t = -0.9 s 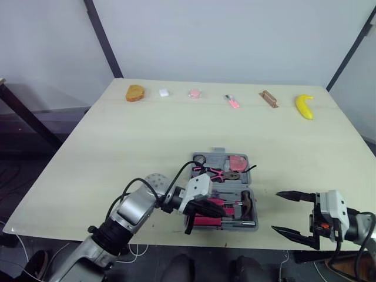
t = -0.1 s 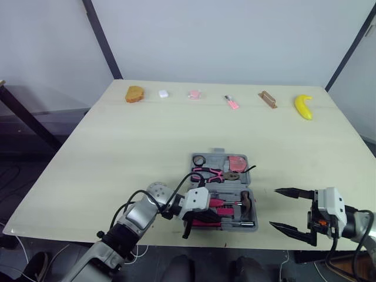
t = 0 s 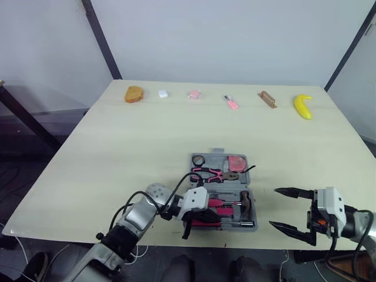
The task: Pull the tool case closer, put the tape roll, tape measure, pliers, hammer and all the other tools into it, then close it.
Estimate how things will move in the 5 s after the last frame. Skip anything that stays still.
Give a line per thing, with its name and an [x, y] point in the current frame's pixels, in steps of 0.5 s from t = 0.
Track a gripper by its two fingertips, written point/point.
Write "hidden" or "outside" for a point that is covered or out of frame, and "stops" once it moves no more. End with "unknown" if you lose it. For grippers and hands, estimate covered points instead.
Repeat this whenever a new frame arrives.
left gripper: [222, 219]/[220, 221] [210, 194]/[209, 196] [179, 179]/[177, 180] [152, 185]/[153, 187] [118, 197]/[127, 202] [110, 196]/[127, 208] [152, 182]/[160, 191] [177, 188]/[177, 190] [185, 186]/[184, 188] [188, 188]/[187, 189] [191, 190]/[190, 191]
right gripper: [274, 190]/[269, 221] [275, 183]/[264, 206] [267, 179]/[260, 192] [278, 184]/[274, 191] [309, 196]/[298, 203] [323, 197]/[306, 210] [278, 181]/[271, 191] [252, 185]/[251, 187] [246, 186]/[245, 187] [246, 187]/[244, 188] [247, 190]/[246, 191]

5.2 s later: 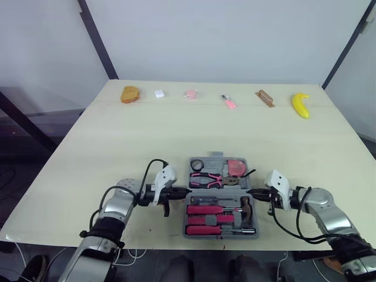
grey plastic tool case: [220, 198] [221, 203] [220, 205] [219, 206] [220, 206] [220, 206] [217, 206] [215, 206] [215, 204] [216, 214] [218, 222]
left gripper: [192, 190]/[191, 192] [192, 196]/[191, 197] [191, 198]/[190, 199] [192, 199]/[191, 200] [195, 204]/[194, 206] [199, 210]/[198, 211] [205, 234]/[204, 236] [207, 231]/[206, 233] [207, 231]/[206, 233] [177, 235]/[176, 237] [150, 208]/[157, 221]
right gripper: [247, 191]/[246, 192] [248, 196]/[247, 197] [247, 198]/[246, 199] [247, 196]/[246, 198] [251, 183]/[245, 189] [255, 170]/[245, 179] [242, 173]/[240, 176] [231, 172]/[229, 172] [227, 169]/[224, 168] [232, 180]/[234, 188] [259, 187]/[255, 203]

